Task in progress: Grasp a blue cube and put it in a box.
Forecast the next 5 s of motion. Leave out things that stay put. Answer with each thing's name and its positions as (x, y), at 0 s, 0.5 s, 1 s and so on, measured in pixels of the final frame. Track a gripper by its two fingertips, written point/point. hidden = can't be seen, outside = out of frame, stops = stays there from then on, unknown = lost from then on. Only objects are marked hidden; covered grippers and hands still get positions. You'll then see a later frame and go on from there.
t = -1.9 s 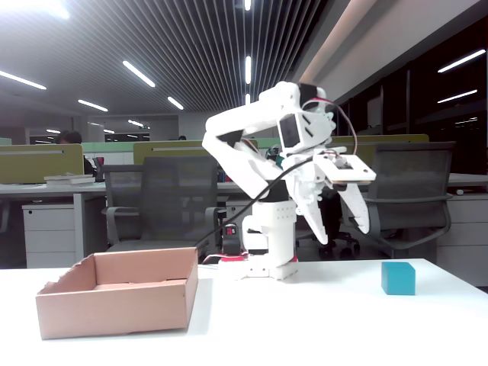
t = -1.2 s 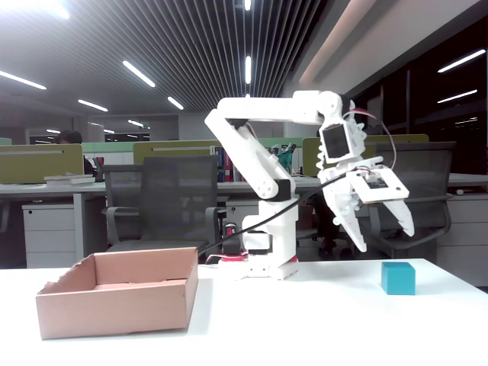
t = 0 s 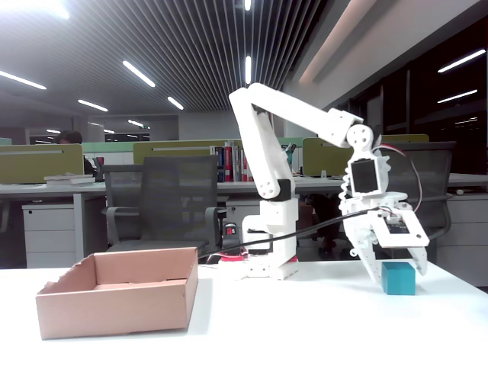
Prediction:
blue cube: (398, 278) (394, 278) (392, 278) (389, 278) (389, 278) (390, 278) (389, 274) (384, 259) (372, 244) (345, 239) (297, 231)
white robot gripper: (379, 284)/(423, 274) (378, 284)/(414, 277) (377, 283)/(410, 278) (374, 276)/(408, 271) (375, 277)/(412, 270) (375, 280)/(413, 273) (373, 277)/(406, 271) (367, 261)/(401, 256) (354, 247)/(390, 242) (326, 242)/(364, 237) (280, 233)/(316, 229)

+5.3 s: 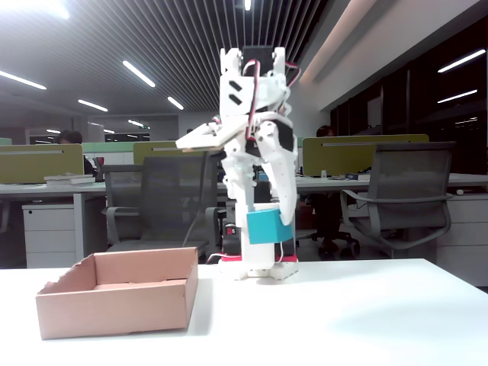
blue cube: (269, 226) (220, 228) (165, 227) (141, 242) (143, 274) (146, 285) stops
white robot gripper: (252, 227)/(287, 224) (206, 226)/(230, 228) (161, 226)/(164, 228) (141, 240)/(138, 243) (142, 274)/(140, 280) (144, 288)/(146, 294) (143, 288)/(151, 294) (143, 277)/(151, 283) (151, 226)/(156, 230) (204, 193)/(226, 189) (245, 208)/(275, 204)

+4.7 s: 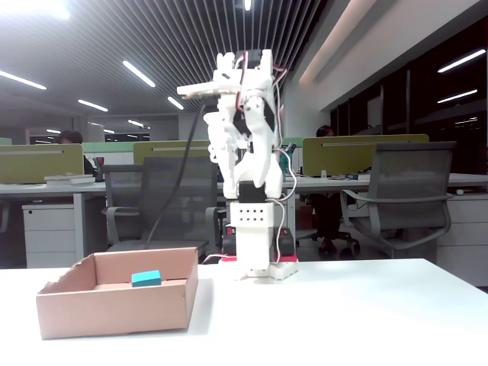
white robot gripper: (231, 195)/(258, 187) (254, 216)/(285, 215) (264, 222)/(294, 220) (248, 225)/(281, 224) (228, 245)/(257, 244) (218, 269)/(243, 269) (210, 282)/(231, 283) (208, 283)/(229, 284) stops

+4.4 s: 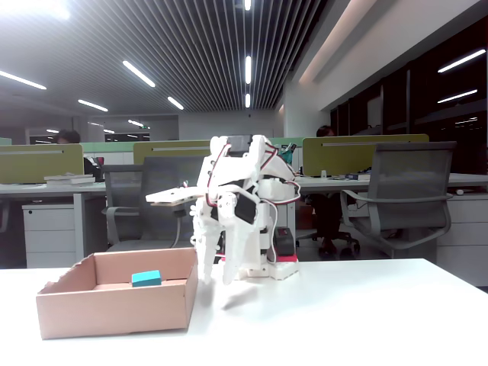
white robot gripper: (206, 283)/(226, 284) (206, 283)/(230, 283) (206, 283)/(233, 283) (206, 283)/(236, 282) (206, 283)/(237, 282) (206, 283)/(238, 282) (208, 283)/(239, 282) (232, 283)/(277, 279) (255, 284)/(300, 281) (257, 284)/(302, 281) (258, 284)/(304, 281)

